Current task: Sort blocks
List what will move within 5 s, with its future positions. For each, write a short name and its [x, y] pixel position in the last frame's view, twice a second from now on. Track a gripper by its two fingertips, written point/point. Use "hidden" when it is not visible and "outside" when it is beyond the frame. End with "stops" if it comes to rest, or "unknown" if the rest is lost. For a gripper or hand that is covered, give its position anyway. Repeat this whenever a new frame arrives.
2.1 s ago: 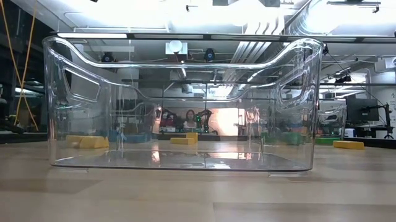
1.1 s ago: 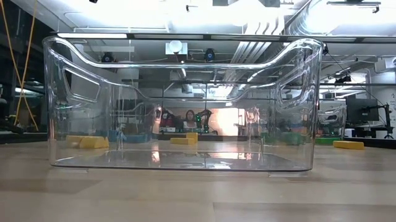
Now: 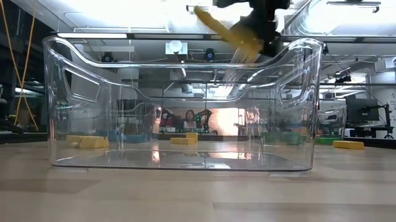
long yellow block: [229, 31] [179, 109] [149, 156] [149, 156] [149, 156] [149, 156] [149, 156] [149, 156] [143, 156] stops
yellow rectangular block: [348, 145] [348, 145] [348, 145] [348, 145] [344, 145] [341, 145] [280, 108] [228, 46] [230, 140] [245, 146] [245, 146]
robot's left gripper: outside outside outside outside outside outside outside outside outside [81, 59]/[78, 51] [90, 102]/[73, 102]
robot's right gripper: [219, 5]/[224, 36] [268, 53]/[277, 63] [343, 109]/[369, 110] [331, 133]/[353, 132] [333, 147]/[354, 145] [329, 152]/[342, 151] [243, 93]/[249, 100] [211, 5]/[213, 27] outside/[202, 26] [203, 1]/[208, 17] [205, 7]/[209, 22]

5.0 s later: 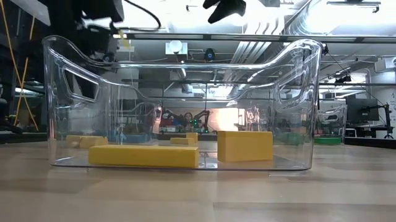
yellow cylinder block: [77, 141] [77, 141] [77, 141] [80, 139] [100, 114] [146, 60] [160, 116] [166, 141] stops
yellow rectangular block: [94, 142] [94, 142] [94, 142] [95, 142] [97, 142] [97, 142] [97, 142] [97, 142] [97, 142] [97, 142] [111, 119]
robot's left gripper: [90, 102]/[73, 102] [95, 126]/[75, 123] [84, 139]/[64, 137] [81, 144]/[64, 144] [93, 121]/[88, 121] [141, 50]/[136, 44] [144, 57]/[126, 44] [113, 95]/[122, 90] [92, 122]/[111, 119] [89, 132]/[110, 129] [84, 146]/[105, 146]
robot's right gripper: [205, 7]/[209, 22] [205, 7]/[209, 22] [205, 7]/[210, 22] [205, 7]/[209, 22] outside/[214, 12] outside/[221, 2] outside/[222, 4] stops

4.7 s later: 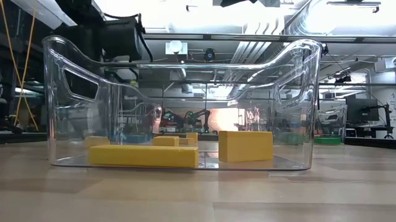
yellow rectangular block: [246, 146] [246, 146] [246, 146] [246, 146] [246, 146] [246, 146] [246, 146] [246, 146] [246, 146] [246, 146] [263, 147]
yellow cylinder block: [166, 144] [166, 144] [166, 144] [166, 143] [166, 143] [166, 143] [166, 143] [166, 143] [166, 143] [166, 143] [140, 140]
yellow rectangular block: [97, 142] [120, 104] [144, 66] [136, 45] [98, 109] [81, 150] stops
long yellow block: hidden hidden hidden hidden hidden hidden hidden hidden [17, 76] [103, 54] [201, 102]
robot's left gripper: [86, 138]/[107, 137] [85, 147]/[101, 147] [129, 95]/[134, 92] [128, 48]/[124, 36] [127, 50]/[117, 24] outside outside outside outside [125, 39]/[125, 34] [186, 52]/[182, 38]
robot's right gripper: outside/[222, 6] outside/[222, 6] outside/[222, 6] outside/[222, 6] outside/[222, 7] outside/[222, 10] outside/[222, 12] outside/[222, 12] outside/[222, 12] [220, 1]/[224, 14] [221, 1]/[225, 15]

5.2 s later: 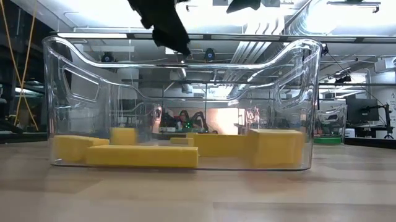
yellow cylinder block: [123, 138] [116, 145] stops
flat yellow block: [182, 141] [182, 141] [182, 141] [180, 141] [176, 114] [180, 47] [148, 49] [157, 131] [159, 147] stops
robot's left gripper: [188, 55]/[187, 45] [181, 96]/[185, 94] [189, 126]/[181, 128] [179, 139]/[168, 141] [177, 141]/[175, 141] [192, 51]/[191, 48] [155, 55]/[147, 50] [196, 43]/[197, 35] [192, 95]/[204, 93] [182, 123]/[196, 123] [182, 128]/[197, 128]
robot's right gripper: outside/[227, 14] outside stops

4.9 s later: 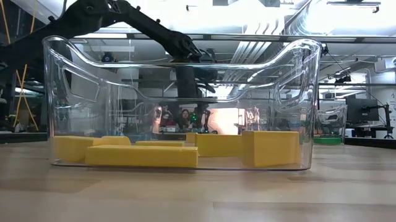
yellow rectangular block: [192, 138] [192, 138] [192, 138] [193, 138] [196, 138] [201, 112] [184, 69] [159, 93] [145, 135] [145, 138] [145, 139]
robot's left gripper: [182, 128]/[196, 128] [190, 128]/[203, 128] [188, 132]/[203, 133] [188, 130]/[202, 131] [186, 136]/[199, 137] [196, 119]/[199, 120] [197, 51]/[197, 48] [141, 72]/[134, 65] [145, 56]/[127, 39] [122, 32]/[120, 19] [110, 52]/[110, 52]

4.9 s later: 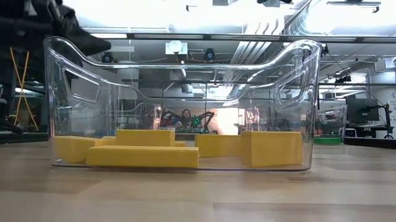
robot's left gripper: [111, 46]/[111, 46] [107, 55]/[107, 55] [107, 54]/[107, 54] [107, 54]/[107, 54] [102, 53]/[102, 53] [101, 54]/[101, 54] [102, 51]/[102, 51] stops
robot's right gripper: outside/[257, 2] outside [287, 40]/[287, 40] [298, 46]/[298, 46] [309, 99]/[309, 99] [321, 48]/[320, 48] [321, 35]/[321, 35] [321, 41]/[321, 41] [321, 41]/[321, 41] stops

